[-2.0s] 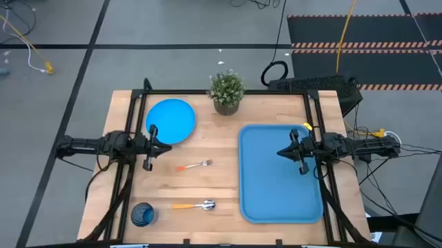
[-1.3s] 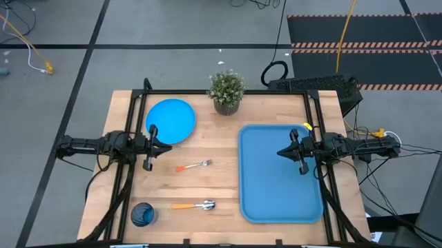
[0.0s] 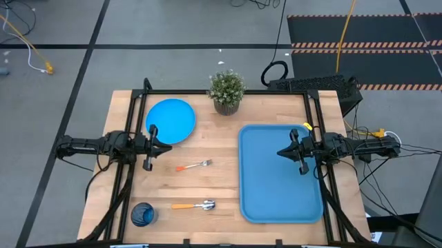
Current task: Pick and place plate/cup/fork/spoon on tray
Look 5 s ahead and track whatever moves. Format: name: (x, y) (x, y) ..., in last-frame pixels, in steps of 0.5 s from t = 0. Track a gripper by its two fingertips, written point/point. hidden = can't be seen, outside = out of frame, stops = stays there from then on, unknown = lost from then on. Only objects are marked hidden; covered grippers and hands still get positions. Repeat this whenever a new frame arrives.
round blue plate: (171, 121) (171, 121) (171, 121) (171, 121) (171, 121) (171, 121) (171, 121) (171, 121) (171, 121) (172, 119) (191, 116)
robot's left gripper: (172, 148)/(172, 150) (172, 148)/(172, 150) (169, 135)/(169, 136) (171, 134)/(171, 136) (172, 123)/(173, 125) (178, 121)/(180, 126) (179, 123)/(183, 131) (181, 132)/(185, 140) (183, 132)/(183, 133) (180, 135)/(180, 135) (192, 137)/(192, 137)
robot's right gripper: (277, 154)/(277, 154) (277, 154)/(277, 154) (280, 150)/(280, 150) (287, 146)/(287, 146) (285, 139)/(285, 139) (275, 142)/(276, 136) (274, 144)/(276, 135) (274, 144)/(275, 135) (274, 144)/(275, 135) (274, 142)/(276, 133) (277, 132)/(281, 124)

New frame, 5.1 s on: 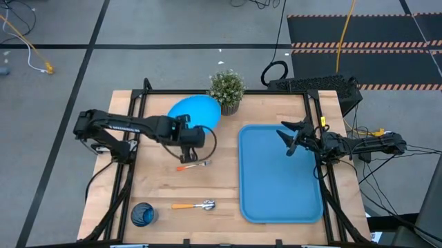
round blue plate: (194, 116) (225, 125) (242, 131) (260, 137) (271, 143) (274, 152) (276, 157) stops
robot's left gripper: (195, 139)/(195, 140) (222, 149)/(222, 149) (238, 155)/(238, 156) (249, 160)/(249, 160) (261, 167)/(261, 168) (264, 174)/(264, 175) (265, 177)/(264, 179) (265, 173)/(264, 179) (259, 158)/(258, 164) (224, 146)/(224, 153) (204, 166)/(205, 174)
robot's right gripper: (277, 132)/(281, 124) (280, 125)/(286, 119) (297, 105)/(305, 98) (300, 91)/(310, 84) (293, 91)/(304, 84) (291, 92)/(302, 85) (289, 93)/(300, 86) (288, 95)/(299, 87) (286, 100)/(296, 92) (278, 111)/(285, 102) (278, 109)/(286, 100)

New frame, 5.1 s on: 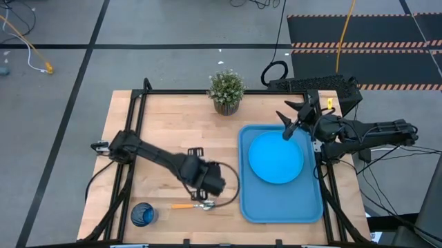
spoon with light orange handle: (194, 205) (194, 205) (194, 205) (194, 205) (194, 205) (197, 204) (209, 198) (230, 190) (247, 183) (261, 186) (266, 186)
robot's left gripper: (200, 170)/(201, 177) (195, 186)/(196, 193) (193, 203)/(194, 211) (193, 204)/(194, 211) (189, 200)/(190, 207) (192, 203)/(192, 205) (203, 205)/(203, 207) (230, 191)/(230, 193) (246, 183)/(246, 185) (262, 186)/(262, 188) (265, 186)/(265, 188)
robot's right gripper: (277, 111)/(284, 103) (271, 123)/(278, 114) (271, 127)/(277, 118) (270, 129)/(276, 121) (270, 130)/(276, 122) (270, 130)/(276, 122) (271, 131)/(276, 122) (276, 127)/(281, 119) (280, 125)/(285, 117) stops

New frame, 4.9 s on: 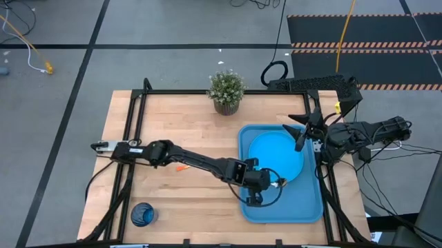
spoon with light orange handle: (264, 184) (270, 191) (269, 189) (269, 189) (269, 190) (270, 192) (270, 191) stops
robot's left gripper: (262, 184)/(263, 186) (270, 193)/(270, 195) (269, 188)/(269, 190) (267, 188)/(267, 192) (265, 190)/(265, 194) (267, 190)/(267, 194) (267, 190)/(267, 194) (270, 190)/(270, 193) (270, 191)/(270, 194) (270, 191)/(271, 194) (269, 189)/(270, 198)

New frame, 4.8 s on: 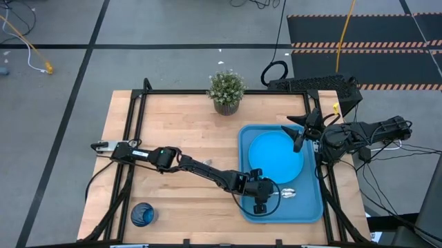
fork with red-orange handle: (194, 165) (194, 165) (194, 165) (194, 165) hidden (194, 165) (194, 165) (194, 165) (201, 167) (220, 176) (244, 187)
robot's left gripper: (269, 190)/(270, 197) (270, 188)/(271, 198) (258, 183)/(258, 194) (220, 169)/(220, 178) (200, 159)/(203, 168) (190, 160)/(193, 168) (192, 160)/(195, 168) (194, 164)/(195, 168) (200, 167)/(200, 167) (223, 180)/(223, 180) (251, 189)/(251, 189)

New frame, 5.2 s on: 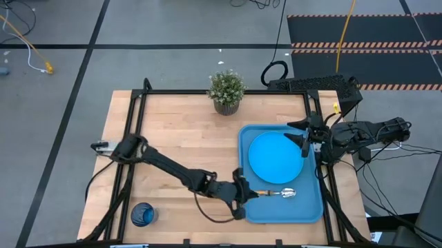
fork with red-orange handle: (254, 192) (269, 200) (269, 194) (273, 198) (276, 202) (279, 205) (284, 206) (278, 205) (275, 206) stops
robot's left gripper: (259, 196)/(259, 196) (271, 200)/(271, 201) (275, 199)/(275, 199) (275, 203)/(275, 203) (278, 205)/(278, 205) (277, 206)/(277, 206) (284, 208)/(284, 208) (278, 205)/(278, 205) (274, 206)/(274, 206) stops

